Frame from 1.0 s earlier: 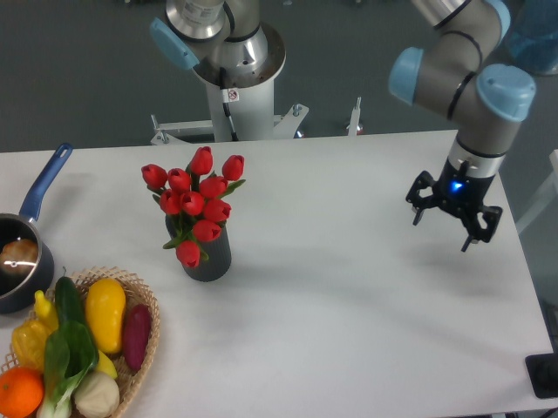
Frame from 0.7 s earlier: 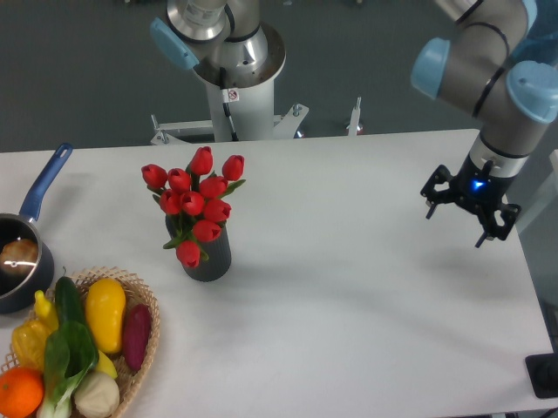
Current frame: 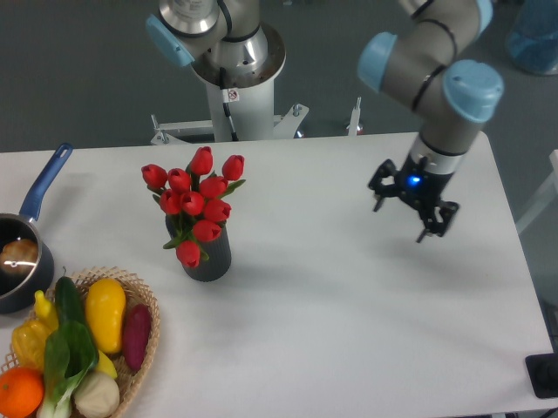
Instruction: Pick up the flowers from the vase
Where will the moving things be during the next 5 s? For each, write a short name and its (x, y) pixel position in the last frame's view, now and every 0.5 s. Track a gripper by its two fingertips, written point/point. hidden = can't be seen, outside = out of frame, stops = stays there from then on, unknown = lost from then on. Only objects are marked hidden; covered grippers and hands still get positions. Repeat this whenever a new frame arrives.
bouquet of red tulips: (195, 206) (195, 206) (195, 206) (195, 206) (195, 206) (195, 206) (195, 205) (188, 203) (181, 200) (180, 194) (188, 187)
gripper: (423, 236)/(382, 208) (352, 234)/(316, 203) (266, 173)/(237, 136) (235, 164)/(202, 125) (244, 191)/(210, 150) (268, 205)/(233, 166) (240, 219)/(208, 179) (219, 218)/(189, 178) (199, 196)/(199, 196) (201, 193)/(201, 193) (212, 189)/(212, 189)

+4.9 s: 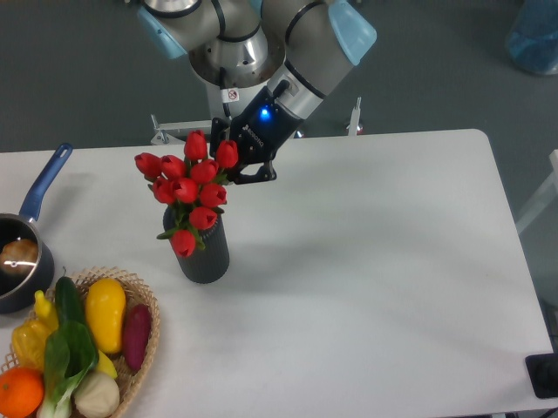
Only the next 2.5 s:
bouquet of red tulips: (190, 190) (171, 167) (158, 144) (162, 121) (211, 128) (272, 173)
gripper: (211, 190)/(211, 190) (198, 176)/(198, 176) (180, 151)/(180, 151) (187, 128)/(187, 128) (236, 127)/(236, 127) (301, 161)/(301, 161)

